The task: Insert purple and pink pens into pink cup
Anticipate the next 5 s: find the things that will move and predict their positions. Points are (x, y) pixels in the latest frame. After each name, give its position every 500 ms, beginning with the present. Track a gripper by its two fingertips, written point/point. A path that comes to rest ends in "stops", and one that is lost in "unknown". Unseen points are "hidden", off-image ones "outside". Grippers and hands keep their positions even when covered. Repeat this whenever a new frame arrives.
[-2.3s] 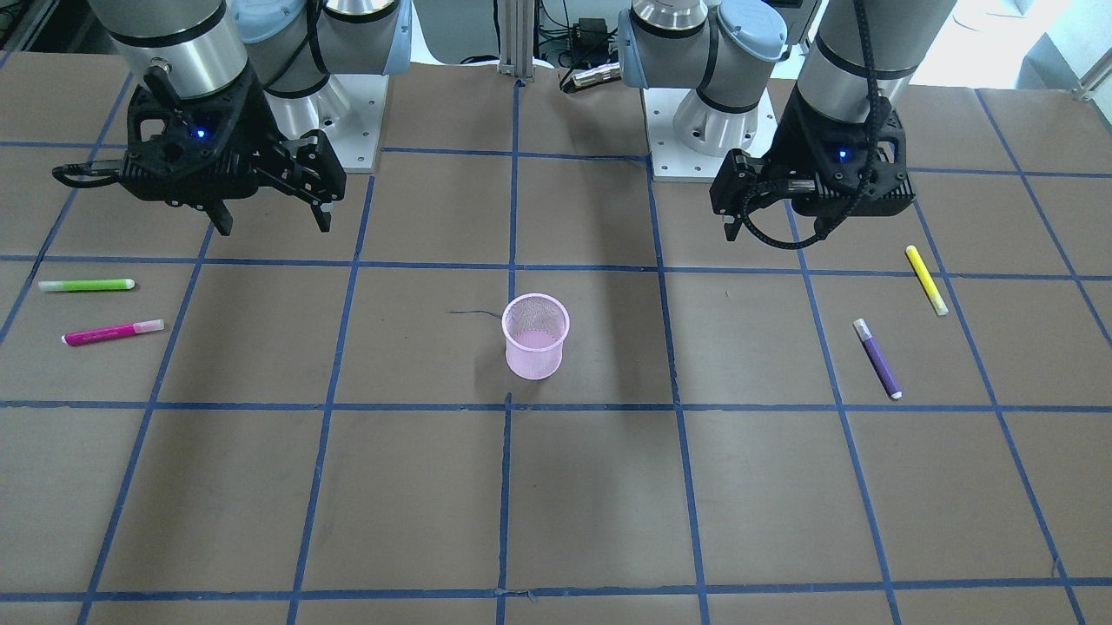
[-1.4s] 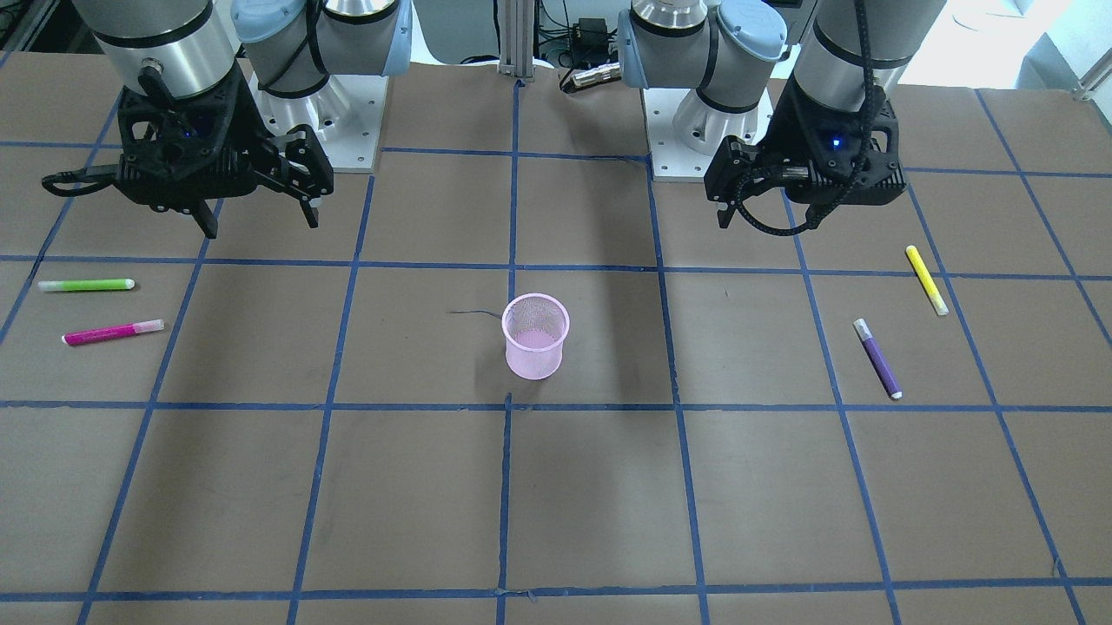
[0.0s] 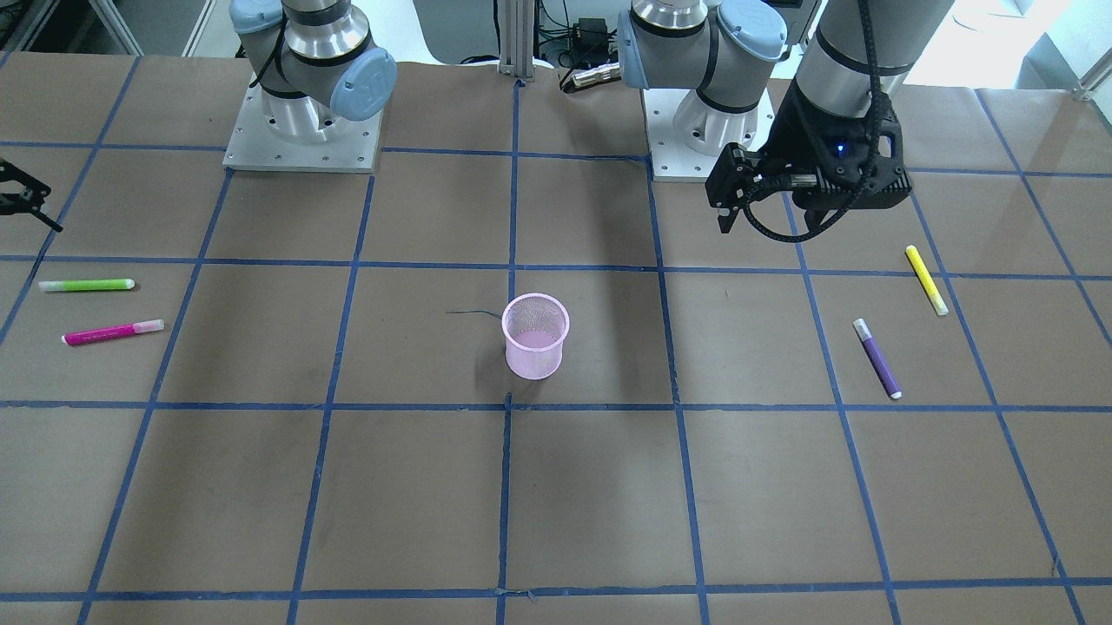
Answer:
pink pen: (113, 332) (113, 332) (113, 332) (113, 332) (113, 332) (113, 332) (113, 332) (102, 326) (87, 319) (139, 303) (209, 285)
robot's left gripper: (803, 227)/(724, 229) (807, 230)/(728, 232) (862, 241)/(789, 251) (935, 260)/(874, 282) (942, 309)/(887, 333) (944, 342)/(891, 361) (937, 364)/(888, 383) (928, 380)/(882, 398) (909, 387)/(883, 397) (898, 387)/(882, 393) (893, 387)/(884, 391)
robot's right gripper: (55, 231)/outside (56, 275)/(16, 334) (67, 287)/(40, 344) (82, 295)/(68, 348) (102, 301)/(95, 351) (105, 304)/(99, 352) (103, 314)/(99, 350) (102, 324)/(100, 340) (71, 321)/(69, 331) (83, 298)/(79, 309) (163, 277)/(159, 290)

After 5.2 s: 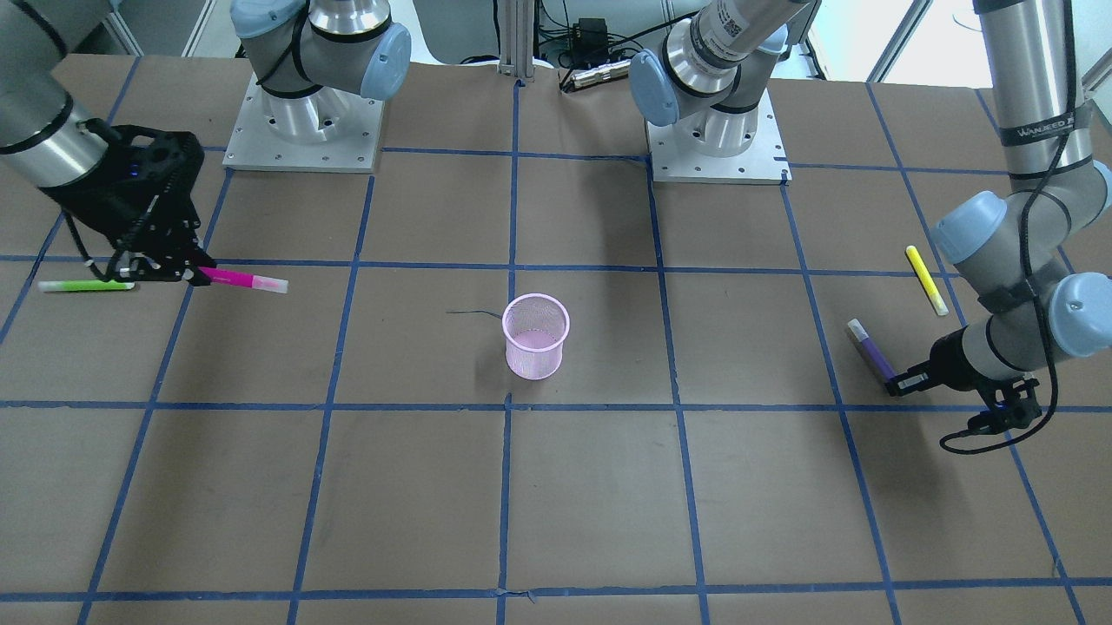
pink pen: (236, 278) (346, 286) (455, 295) (490, 307) (507, 319) (525, 331) stops
purple pen: (874, 356) (887, 366) (901, 377) (903, 380) (903, 383) (903, 385) (876, 402) (737, 379) (596, 354) (561, 346) (555, 343)
robot's left gripper: (896, 387)/(887, 390) (930, 397)/(920, 401) (930, 409)/(919, 413) (926, 409)/(915, 413) (926, 410)/(915, 413) (928, 413)/(917, 417) (903, 436)/(891, 438) (734, 427)/(720, 429) (598, 391)/(584, 394) (569, 371)/(556, 374) (567, 364)/(554, 366)
robot's right gripper: (211, 271)/(207, 283) (353, 263)/(349, 275) (452, 279)/(448, 290) (496, 297)/(494, 307) (509, 307)/(507, 319) (490, 293)/(473, 344) (419, 275)/(371, 335) (345, 222)/(266, 269) (326, 220)/(234, 234) stops

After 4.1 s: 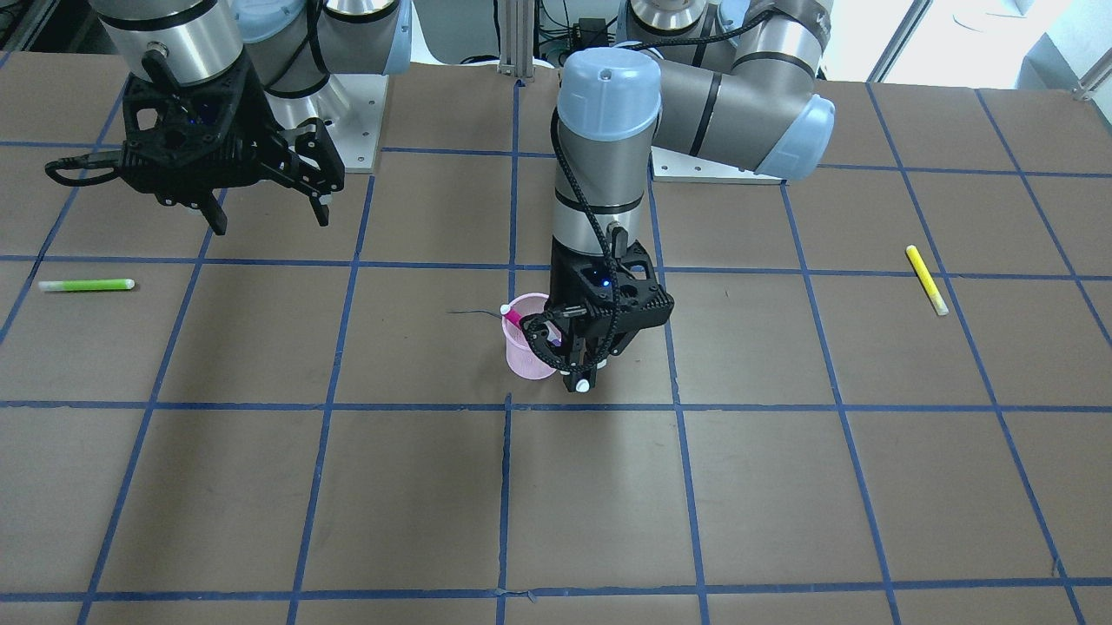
purple pen: (566, 349) (560, 346) (554, 343) (548, 341) stops
robot's left gripper: (586, 385)/(572, 388) (570, 369)/(556, 372) (564, 363)/(551, 366) (557, 356)/(544, 358) (565, 350)/(536, 355) (582, 341)/(516, 352) (644, 356)/(573, 370) (783, 338)/(703, 344) (823, 281)/(743, 282) (812, 259)/(732, 256) (815, 257)/(736, 255)

